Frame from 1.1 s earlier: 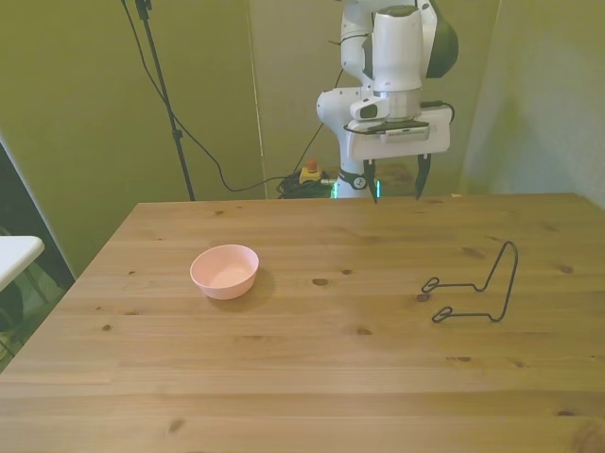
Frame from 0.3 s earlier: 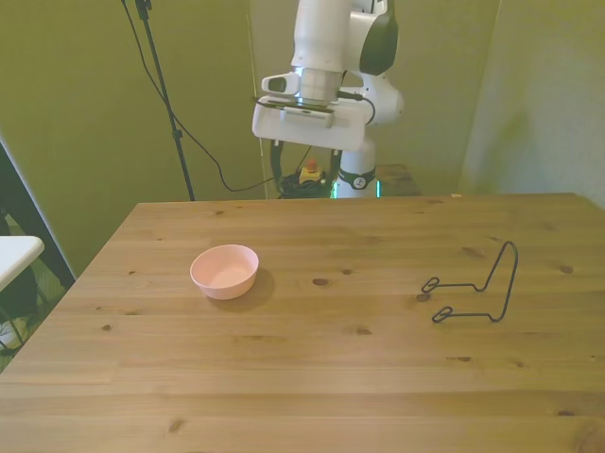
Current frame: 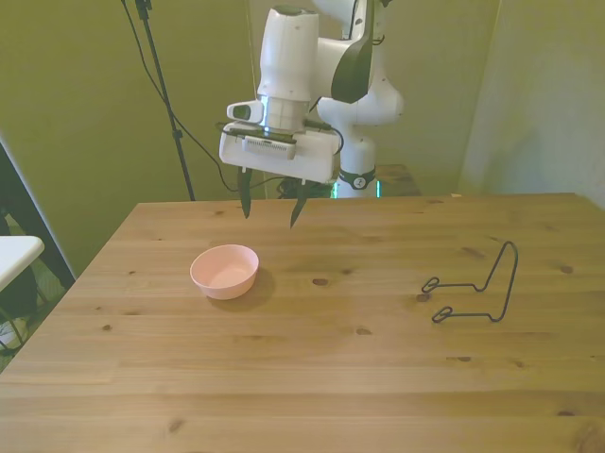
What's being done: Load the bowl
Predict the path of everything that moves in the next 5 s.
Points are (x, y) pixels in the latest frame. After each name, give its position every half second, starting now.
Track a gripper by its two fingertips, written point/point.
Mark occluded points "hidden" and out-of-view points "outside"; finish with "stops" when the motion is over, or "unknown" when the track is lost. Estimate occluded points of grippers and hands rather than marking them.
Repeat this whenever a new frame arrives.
pink bowl: (225, 272) (225, 272) (225, 272) (225, 272) (237, 272) (251, 272) (366, 242) (415, 255) (456, 251) (467, 258) (470, 262)
gripper: (248, 215)/(288, 224) (228, 253)/(267, 265) (232, 275)/(271, 287) (241, 278)/(270, 287) (249, 280)/(263, 284) (278, 266)/(278, 266) (381, 229)/(381, 229) (445, 229)/(445, 229) (481, 222)/(481, 222) (495, 235)/(495, 235) (490, 237)/(490, 237)

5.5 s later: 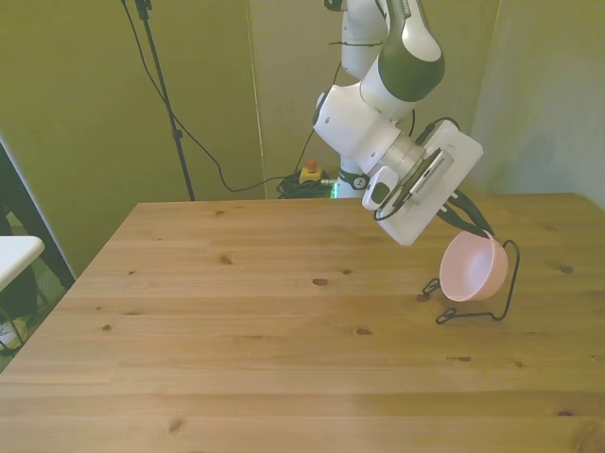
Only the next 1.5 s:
pink bowl: (474, 266) (475, 272) (477, 278) (478, 281)
gripper: (486, 235)/(486, 235) (488, 237)/(488, 237) (489, 246)/(489, 246) (493, 250)/(495, 247)

